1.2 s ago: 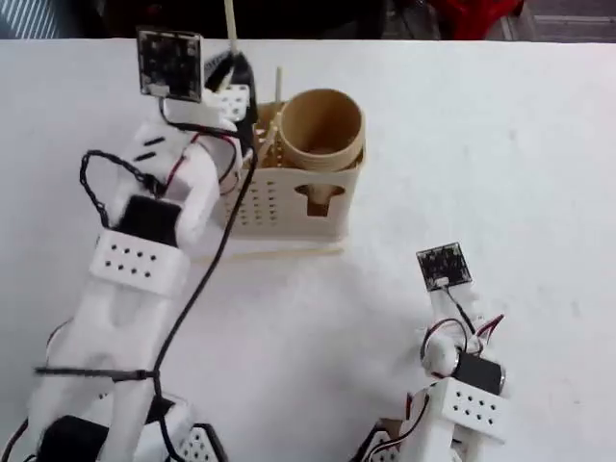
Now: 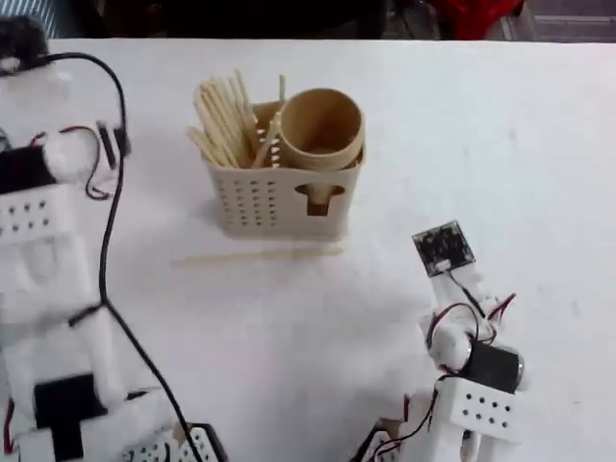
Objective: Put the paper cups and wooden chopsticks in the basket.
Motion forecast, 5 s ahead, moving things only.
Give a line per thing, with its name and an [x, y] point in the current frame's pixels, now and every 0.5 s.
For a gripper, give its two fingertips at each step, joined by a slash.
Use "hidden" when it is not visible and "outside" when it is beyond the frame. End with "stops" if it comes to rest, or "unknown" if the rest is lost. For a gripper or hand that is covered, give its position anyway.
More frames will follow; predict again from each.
beige plastic basket: [285, 173] [285, 173] [285, 173] [287, 176] [288, 177] [303, 168] [337, 149] [314, 160] stops
stack of brown paper cups: [321, 141] [321, 141] [321, 141] [324, 144] [327, 145] [343, 138] [383, 126] [351, 130] stops
wooden chopstick: [246, 141] [246, 141] [246, 141] [248, 143] [250, 144] [269, 131] [316, 104] [275, 123] hidden [276, 121] [276, 121]
left gripper: [130, 146]/[104, 189] [149, 164]/[121, 197] [168, 181]/[139, 206] [172, 185]/[142, 208] [172, 185]/[142, 208] [172, 185]/[142, 208] [172, 185]/[142, 208] [176, 189]/[146, 211] [133, 182]/[112, 210] [104, 184]/[88, 210] [106, 189]/[89, 210]
right gripper: [431, 320]/[445, 314] [387, 241]/[412, 233] [344, 162]/[380, 153] [344, 149]/[375, 141] [353, 148]/[374, 144] [372, 141]/[385, 141] [409, 133]/[423, 136] [368, 136]/[395, 135] [296, 151]/[323, 138] [238, 248]/[245, 218] [233, 289]/[232, 258]

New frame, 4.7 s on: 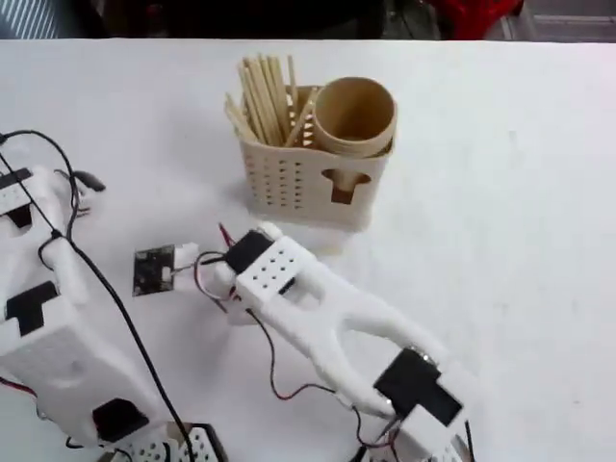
wooden chopstick: [257, 256] hidden hidden [224, 141] [241, 75] [254, 52] hidden hidden [293, 151] stops
left gripper: [106, 189]/[89, 211] [106, 189]/[89, 210] [106, 189]/[90, 209] [106, 189]/[90, 209] [106, 189]/[90, 209] [106, 189]/[90, 209] [106, 189]/[88, 208] [117, 188]/[92, 204] [136, 190]/[100, 205] [159, 214]/[111, 227] [173, 226]/[118, 245]
right gripper: [231, 298]/[229, 260] [235, 282]/[234, 257] [239, 266]/[239, 253] [234, 159]/[244, 154] [236, 72]/[248, 67] [243, 39]/[256, 36] [267, 73]/[286, 67] [308, 176]/[328, 168] [350, 288]/[366, 281] [374, 309]/[389, 302] [387, 325]/[402, 316]

